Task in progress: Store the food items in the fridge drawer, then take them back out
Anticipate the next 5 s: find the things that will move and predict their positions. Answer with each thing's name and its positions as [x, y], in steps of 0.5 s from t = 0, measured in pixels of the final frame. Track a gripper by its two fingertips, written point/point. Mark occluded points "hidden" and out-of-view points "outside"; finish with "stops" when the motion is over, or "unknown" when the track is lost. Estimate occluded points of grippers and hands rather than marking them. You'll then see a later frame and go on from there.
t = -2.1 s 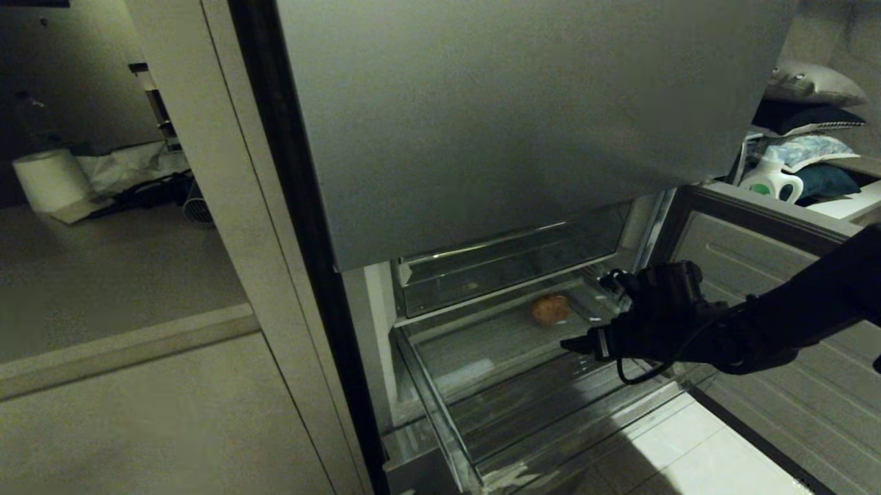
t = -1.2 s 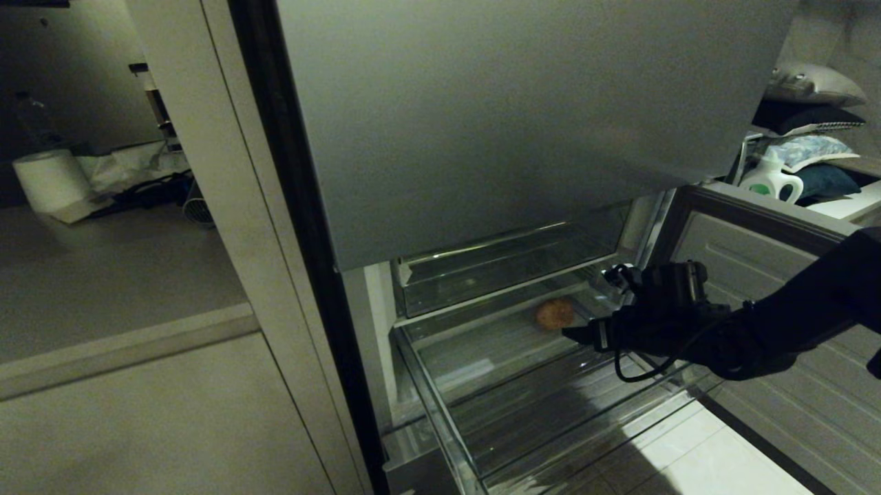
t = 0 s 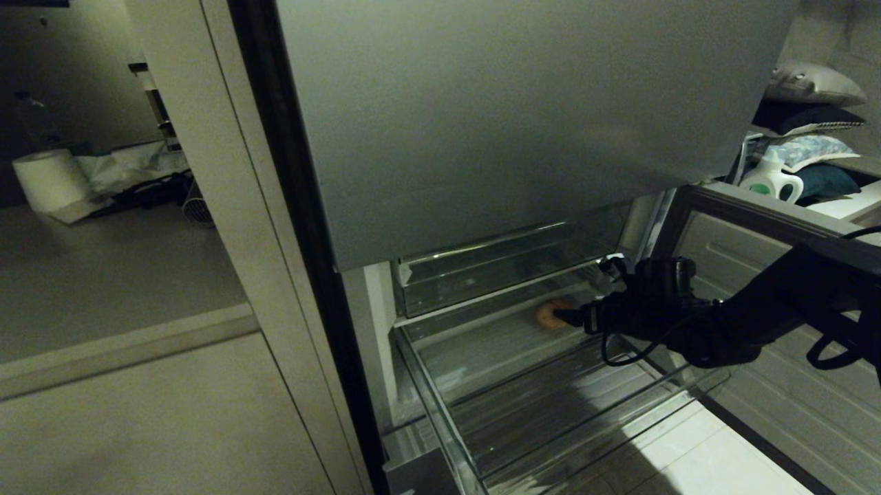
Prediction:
round brown potato: [555, 315] [555, 315] [554, 315] [554, 316] [563, 325] [575, 338] [575, 345] stops
robot's right gripper: [543, 296]/[584, 287] [541, 290]/[581, 281] [539, 283]/[579, 274] [539, 284]/[580, 275] [548, 304]/[590, 293] [556, 305]/[600, 291] [555, 316]/[598, 302] [551, 325]/[592, 310] stops

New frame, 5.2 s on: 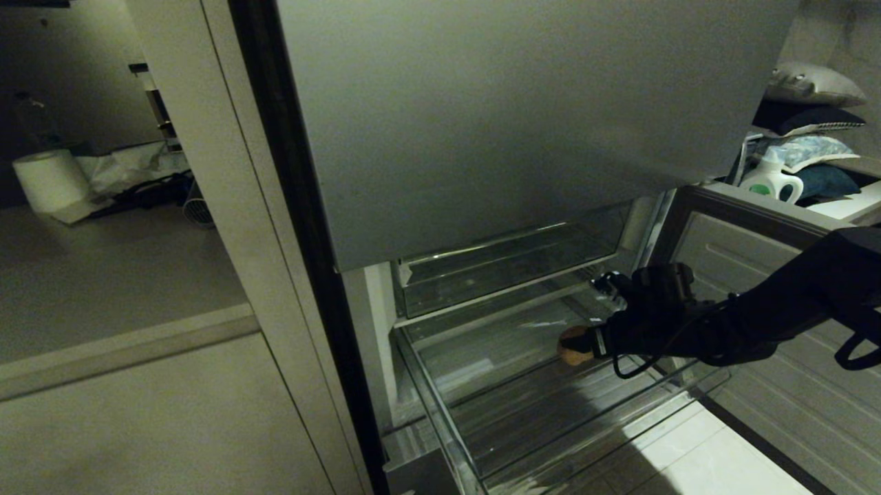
round brown potato: [577, 346] [577, 346] [578, 346] [581, 346] [597, 333] [613, 320] [661, 318] [795, 343] hidden hidden hidden
robot's right gripper: [551, 328]/[593, 315] [548, 326]/[590, 314] [549, 330]/[590, 319] [554, 330]/[587, 322] [556, 319]/[588, 311] [571, 295]/[604, 286] [611, 294]/[651, 283] [749, 322]/[807, 305] outside stops

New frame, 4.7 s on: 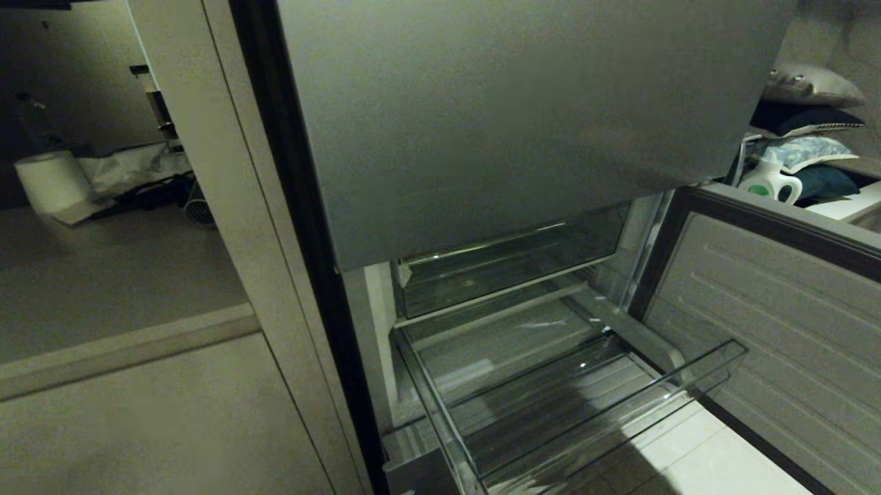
robot's right gripper: outside outside outside outside outside outside outside outside outside outside [771, 423]/[773, 423]

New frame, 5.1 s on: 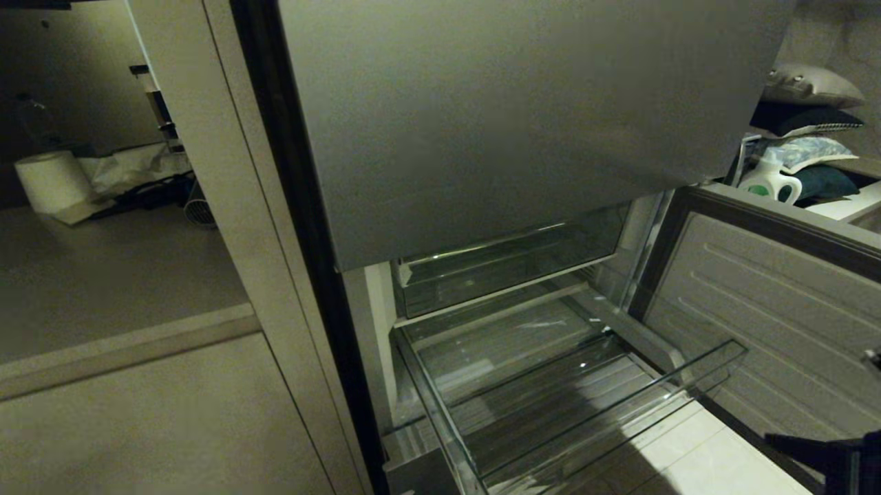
clear plastic fridge drawer: [546, 388] [546, 388] [538, 377] [523, 356] [513, 339] [506, 327] [505, 326] stops
robot's right gripper: [761, 422]/[763, 422] [695, 417]/[696, 417] [646, 369]/[647, 369] [605, 326]/[606, 326] [579, 291]/[579, 291] [577, 288]/[577, 288] [643, 304]/[644, 304] [825, 426]/[827, 425] outside outside outside

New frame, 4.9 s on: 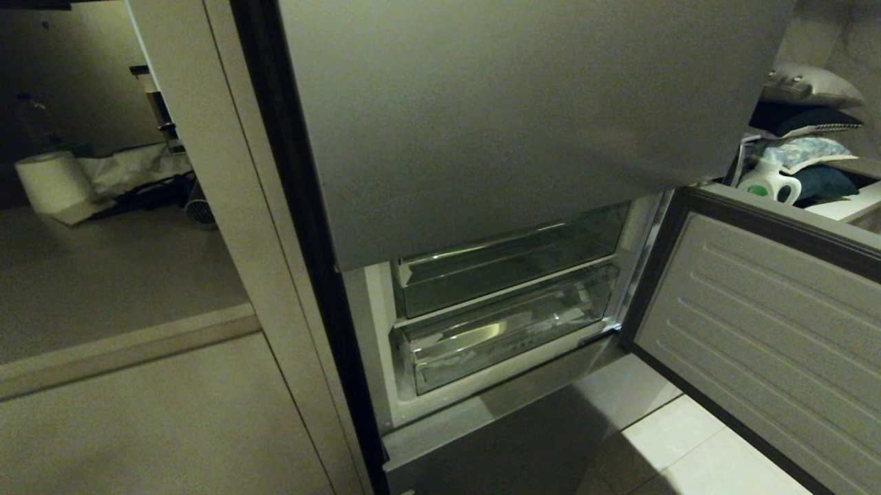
clear plastic fridge drawer: [505, 326] [500, 301] [497, 277] stops
fridge door with ribbed white lining: [782, 327] [774, 318] [765, 302] stops

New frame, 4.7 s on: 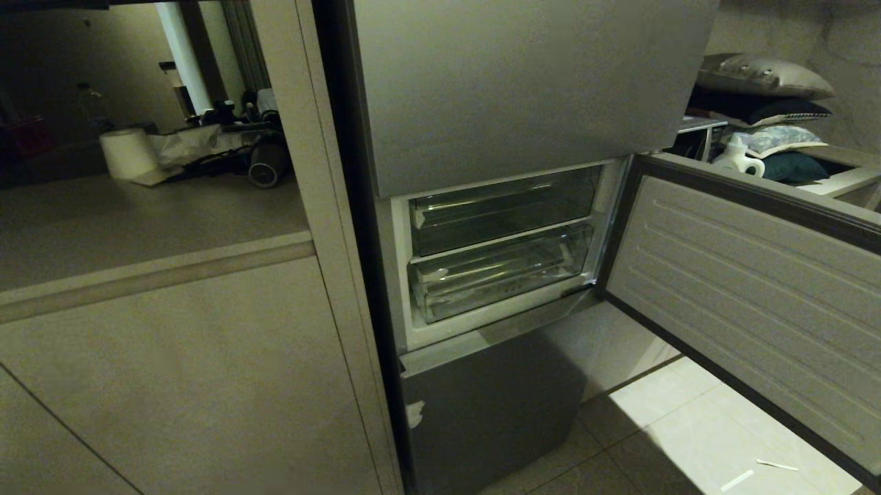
fridge door with ribbed white lining: [763, 298] [763, 298] [763, 298] [763, 298] [763, 298] [763, 298] [763, 298] [762, 299] [761, 301] [760, 304] [753, 327]

